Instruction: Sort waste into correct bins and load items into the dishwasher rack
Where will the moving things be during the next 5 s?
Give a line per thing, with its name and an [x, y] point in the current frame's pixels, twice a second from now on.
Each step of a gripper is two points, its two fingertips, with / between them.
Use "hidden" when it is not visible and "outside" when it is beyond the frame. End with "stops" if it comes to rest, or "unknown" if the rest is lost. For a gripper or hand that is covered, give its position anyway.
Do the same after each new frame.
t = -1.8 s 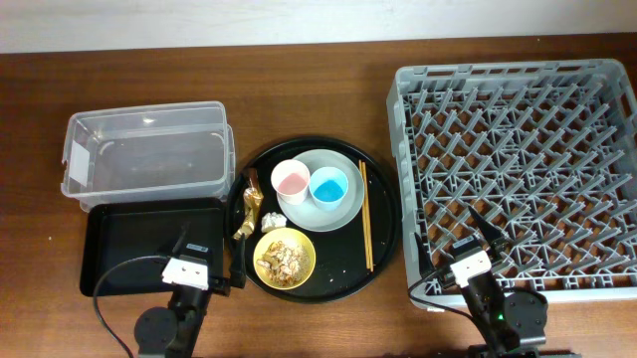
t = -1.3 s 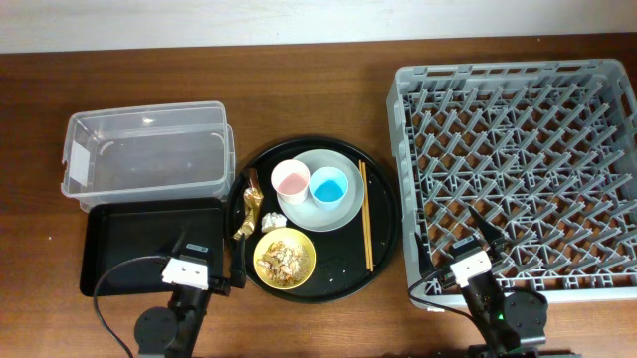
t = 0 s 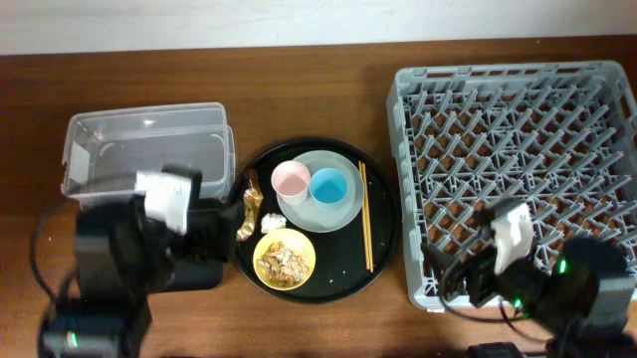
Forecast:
pink cup: [291, 181] [291, 181] [291, 181] [285, 184] [308, 163] [327, 171] hidden hidden [527, 240] stops
blue cup: [328, 188] [328, 188] [328, 188] [324, 188] [320, 189] hidden hidden [320, 189] [320, 189] [318, 189] [313, 189]
grey plate: [320, 190] [320, 190] [320, 190] [313, 192] [307, 193] stops
robot's left gripper: [185, 192]/[241, 207] [259, 175]/[309, 194] [270, 174]/[292, 177] [277, 177]/[277, 177] [282, 144]/[282, 144] [320, 168]/[320, 168] [322, 164]/[317, 171] [321, 163]/[319, 171] [318, 162]/[322, 170] [271, 165]/[314, 177] [299, 188]/[299, 188]
robot's right gripper: [423, 245]/[471, 215] [401, 212]/[440, 205] [422, 220]/[469, 221] [421, 219]/[468, 221] [392, 189]/[419, 169] [335, 213]/[342, 182] [390, 212]/[413, 195] [528, 229]/[559, 247] [492, 217]/[534, 238] [436, 209]/[481, 213] [431, 212]/[474, 219]

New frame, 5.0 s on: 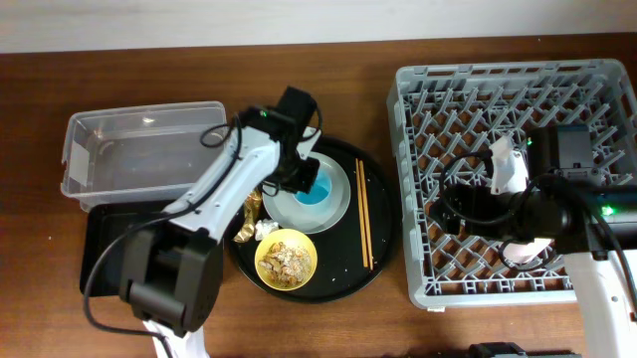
blue cup: [313, 189] [337, 157] [352, 154] [483, 176] [581, 225] [590, 247] stops
wooden chopstick: [366, 215] [366, 215] [366, 215] [366, 215] [366, 215] [366, 215] [366, 215] [366, 215] [368, 215] [416, 178] [429, 177]
robot's left gripper: [299, 188]/[299, 188] [332, 148]/[332, 148] [351, 159]/[351, 159] [352, 160]/[349, 159] [351, 162]/[349, 160] [338, 168]/[353, 170] [230, 177]/[284, 174] [198, 179]/[259, 177] stops
robot's right gripper: [431, 212]/[474, 219] [388, 187]/[406, 166] [352, 187]/[365, 160] [446, 193]/[475, 187] [596, 224]/[614, 253] [568, 154]/[600, 188] [416, 214]/[449, 209] [368, 220]/[381, 218] [366, 221]/[370, 220] [414, 175]/[415, 175] [374, 189]/[397, 184]

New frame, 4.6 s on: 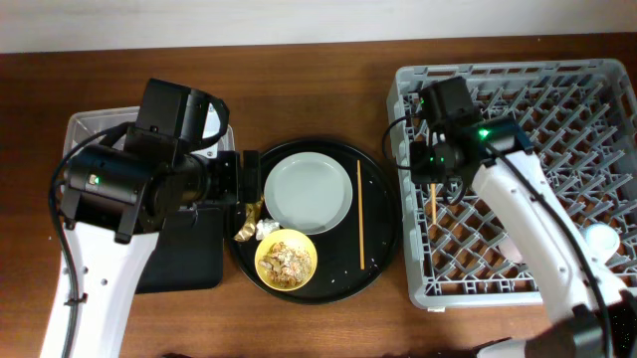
grey plate: [309, 193] [309, 193] [309, 193] [309, 193] [309, 193] [309, 193] [329, 159] [430, 144] [512, 131] [516, 125] [500, 124]
wooden chopstick: [432, 165] [428, 180] [424, 194] stops
wooden chopstick: [360, 214] [363, 214] [366, 214] [398, 204] [423, 197] stops
robot's right gripper: [431, 167]/[431, 167] [361, 204]/[381, 200] [367, 224]/[367, 224] [435, 161]/[435, 161] [349, 186]/[371, 181] [348, 200]/[352, 200] [382, 156]/[382, 156] [589, 143]/[590, 143] [577, 136]/[577, 136] [581, 119]/[581, 119] [555, 101]/[555, 101]

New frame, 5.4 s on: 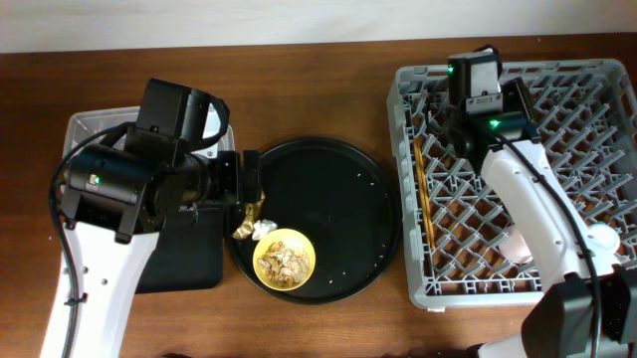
yellow bowl: [284, 260] [284, 260] [284, 260] [284, 260] [284, 260] [284, 260] [284, 260] [284, 252] [284, 244] [268, 238] [191, 237]
food scraps: [284, 265] [284, 265] [284, 265] hidden hidden hidden hidden hidden hidden hidden [154, 247]
robot's left gripper: [198, 178]/[259, 176] [198, 178]/[259, 176] [236, 207]/[283, 208] [280, 266]/[326, 282] [278, 266]/[325, 281] [278, 266]/[325, 282] [278, 266]/[325, 282] [301, 249]/[345, 263] [311, 254]/[324, 255] [310, 248]/[310, 248] [194, 219]/[194, 219]
robot's right gripper: [497, 105]/[528, 94] [413, 173]/[456, 158] [394, 185]/[447, 185] [464, 199]/[515, 217] [461, 240]/[514, 246] [429, 256]/[479, 232] [416, 235]/[464, 212] stops

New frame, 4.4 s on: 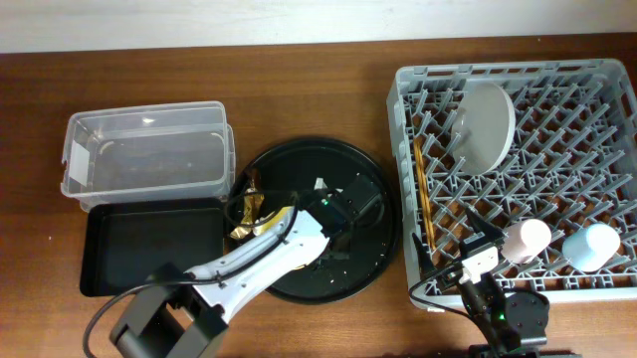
yellow bowl: [284, 238] [207, 237] [157, 236] [148, 235] [143, 235] [147, 236] [153, 235] [158, 232] [230, 193] [355, 140] [420, 138]
food scraps: hidden hidden [154, 250] [154, 257] [154, 263] stops
robot's left gripper: [318, 246]/[318, 246] [210, 220]/[210, 220] [166, 226]/[166, 226] [155, 229]/[155, 229] [156, 230]/[156, 230] [162, 234]/[162, 234] [168, 231]/[168, 231] [168, 230]/[168, 230] [235, 190]/[235, 190] [430, 111]/[430, 111] [446, 129]/[451, 127]

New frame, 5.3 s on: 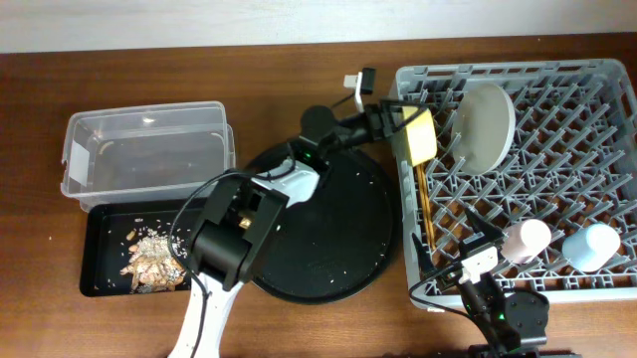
gold wrapper: [249, 206] hidden [249, 206] hidden [245, 203] [245, 203] [245, 203] hidden [165, 161] stops
crumpled white tissue: hidden [266, 228] [266, 228] hidden hidden hidden [200, 147] hidden [200, 147] stops
robot's left gripper: [422, 116]/[429, 111] [383, 121]/[391, 108] [300, 137]/[342, 125] [255, 228]/[283, 229] [251, 185]/[255, 185] [197, 144]/[236, 146] [238, 207]/[264, 211] [253, 177]/[253, 177] [166, 152]/[213, 134] [136, 231]/[201, 219] [143, 176]/[210, 180]

